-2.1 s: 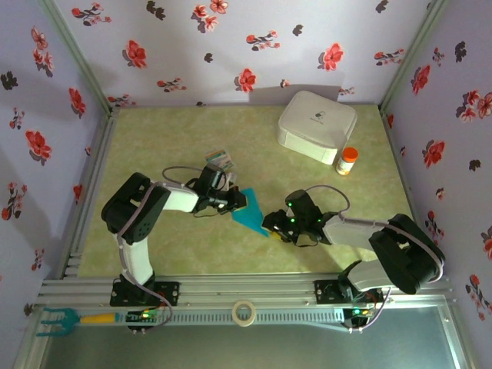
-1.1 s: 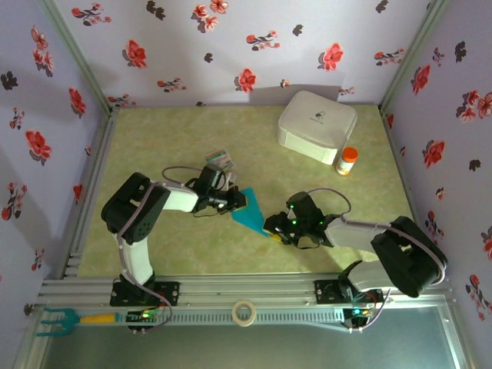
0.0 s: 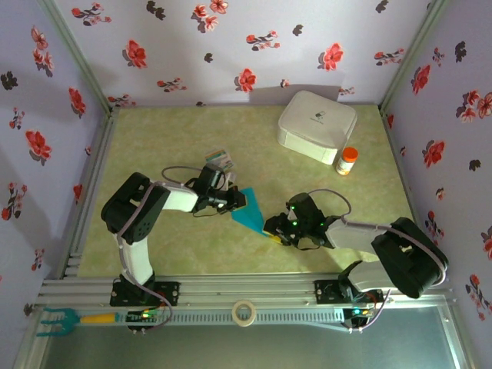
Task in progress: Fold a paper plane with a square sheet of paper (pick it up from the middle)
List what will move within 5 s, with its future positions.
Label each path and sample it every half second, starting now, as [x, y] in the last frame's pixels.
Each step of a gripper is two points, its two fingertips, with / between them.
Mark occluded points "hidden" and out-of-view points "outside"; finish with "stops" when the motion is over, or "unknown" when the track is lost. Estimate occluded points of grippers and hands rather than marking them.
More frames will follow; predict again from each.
blue folded paper: [249, 211] [249, 211] [249, 211] [249, 211] [248, 211] [248, 210] [257, 202] [274, 178] [280, 180] [277, 190] [267, 201]
robot's left gripper: [247, 204]/[247, 204] [247, 204]/[247, 204] [247, 204]/[247, 204] [247, 204]/[247, 204] [247, 204]/[247, 203] [246, 197]/[248, 196] [235, 183]/[239, 182] [207, 180]/[217, 178] [180, 183]/[205, 178] [173, 189]/[197, 182] [174, 189]/[198, 182]
robot's right gripper: [264, 230]/[270, 235] [262, 228]/[268, 234] [262, 224]/[266, 228] [261, 222]/[264, 225] [262, 222]/[262, 223] [262, 223]/[263, 224] [272, 216]/[272, 216] [284, 198]/[285, 198] [286, 197]/[286, 197] [284, 204]/[284, 204] [257, 223]/[264, 219]

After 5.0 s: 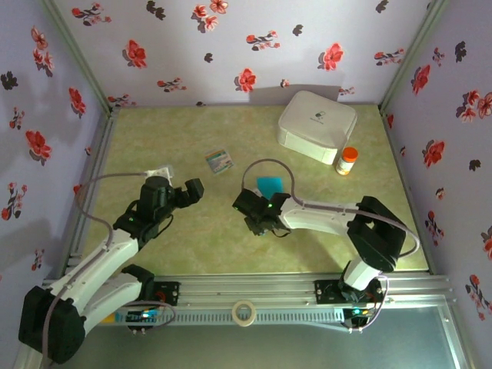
blue folded paper: [267, 201] [268, 202] [266, 204] [262, 206] [260, 209] stops
robot's left gripper: [174, 189]/[198, 182] [194, 190]/[207, 186] [209, 190]/[216, 188] [215, 193]/[220, 191] [245, 191]/[246, 191] [252, 201]/[252, 201] stops
robot's right gripper: [257, 223]/[264, 219] [273, 210]/[276, 210] [264, 212]/[265, 212] [260, 215]/[261, 215] [254, 219]/[255, 220] [252, 217]/[254, 219] [272, 203]/[278, 210] [272, 207]/[278, 214] [270, 199]/[275, 205] [270, 197]/[274, 203] [271, 201]/[276, 206]

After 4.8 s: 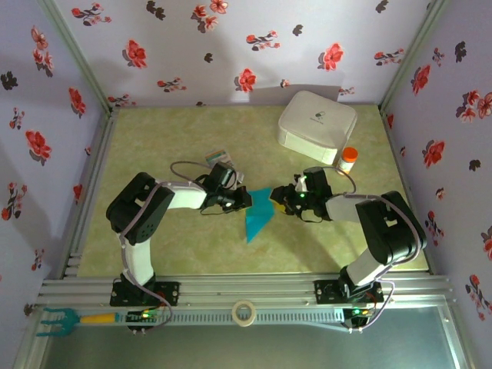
robot's left gripper: [252, 205]/[252, 205] [252, 205]/[252, 205] [252, 205]/[252, 205] [252, 205]/[252, 205] [247, 201]/[253, 199] [252, 210]/[260, 212] [253, 218]/[263, 224] [252, 218]/[258, 223] [252, 218]/[256, 221] stops
robot's right gripper: [270, 198]/[274, 203] [273, 207]/[278, 213] [265, 204]/[270, 209] [264, 201]/[267, 203] [269, 204]/[270, 204] [270, 199]/[270, 199] stops

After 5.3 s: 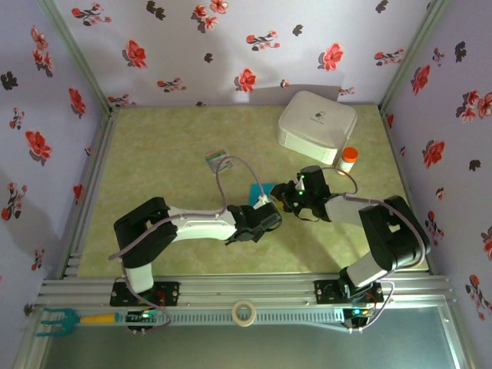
robot's right gripper: [271, 194]/[275, 200] [286, 186]/[293, 194] [286, 187]/[291, 194] [281, 188]/[287, 194] [272, 194]/[280, 202] [272, 199]/[279, 205] [274, 202]/[274, 203] [272, 201]/[272, 201] stops

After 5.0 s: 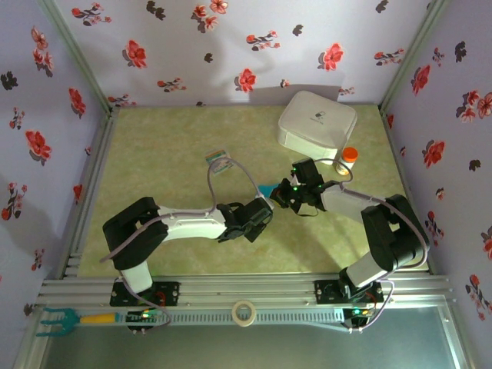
robot's left gripper: [254, 222]/[255, 222] [254, 222]/[255, 222] [254, 222]/[255, 223] [253, 221]/[256, 223] [253, 220]/[255, 222] [254, 221]/[254, 221] [258, 222]/[258, 222] [262, 225]/[262, 225] [266, 223]/[266, 223] stops
robot's right gripper: [271, 199]/[271, 199] [271, 199]/[271, 199] [271, 198]/[271, 199] [270, 197]/[270, 197] [270, 197]/[271, 197] [271, 197]/[272, 198] [284, 189]/[290, 196] [284, 193]/[290, 199] [280, 199]/[282, 201] [275, 202]/[276, 203] [272, 202]/[273, 203]

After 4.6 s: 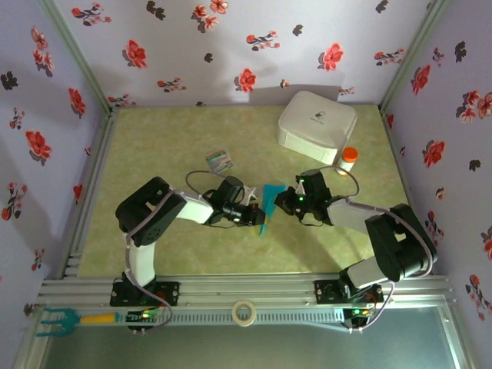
robot's left gripper: [268, 222]/[268, 222] [267, 220]/[267, 220] [266, 219]/[266, 219] [266, 219]/[266, 219] [266, 219]/[266, 219] [266, 218]/[266, 218] [266, 219]/[266, 219] [266, 218]/[266, 218] [263, 219]/[263, 219] [258, 223]/[258, 223] [255, 224]/[255, 224]
robot's right gripper: [275, 202]/[276, 203] [271, 202]/[272, 203] [269, 201]/[270, 202] [268, 200]/[269, 201] [268, 201]/[269, 202] [268, 201]/[270, 202] [268, 199]/[270, 200] [274, 193]/[275, 195] [273, 197]/[275, 199] [276, 191]/[283, 199] [270, 199]/[276, 205]

